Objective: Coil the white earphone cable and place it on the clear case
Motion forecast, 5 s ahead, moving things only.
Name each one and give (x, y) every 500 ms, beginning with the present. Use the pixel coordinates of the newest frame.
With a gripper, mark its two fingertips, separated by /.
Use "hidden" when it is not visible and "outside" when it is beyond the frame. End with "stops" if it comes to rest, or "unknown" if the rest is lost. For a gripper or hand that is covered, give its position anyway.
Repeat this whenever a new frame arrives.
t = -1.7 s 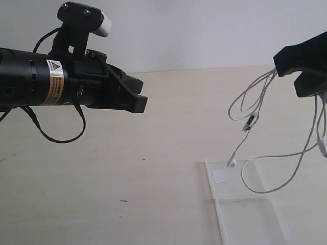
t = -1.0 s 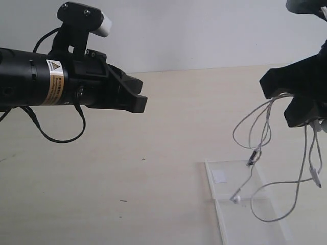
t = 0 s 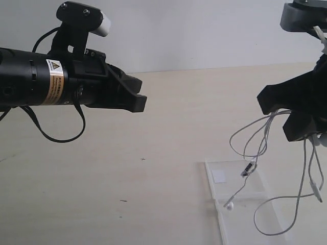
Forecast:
white earphone cable: (278, 167) (279, 172) (275, 187) (266, 191) (263, 195) (259, 199) (256, 203) (253, 207) (251, 204) (252, 202) (253, 201)
robot's right gripper: (285, 135)/(287, 134) (281, 139)/(282, 138) (278, 162)/(280, 162) (268, 162)/(269, 162) (265, 165)/(266, 165) (252, 158)/(254, 157) (251, 172)/(253, 172) (251, 198)/(252, 197) (242, 203)/(243, 202) (235, 209)/(267, 202) (224, 196)/(258, 192)

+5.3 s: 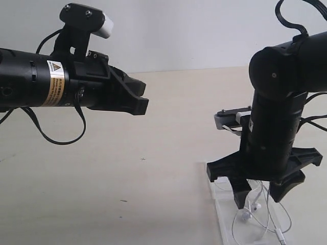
robot's left gripper: (147, 89)/(147, 89) (144, 87)/(144, 87) (101, 79)/(102, 79) (49, 68)/(49, 68) stops
robot's right gripper: (235, 207)/(272, 201) (253, 191)/(266, 188) (302, 84)/(302, 84) outside outside outside outside outside outside outside outside

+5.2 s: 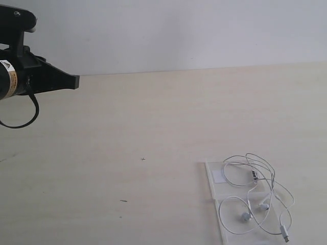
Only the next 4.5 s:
robot's left gripper: (50, 70)/(50, 70) (45, 61)/(46, 61) outside outside outside outside outside stops

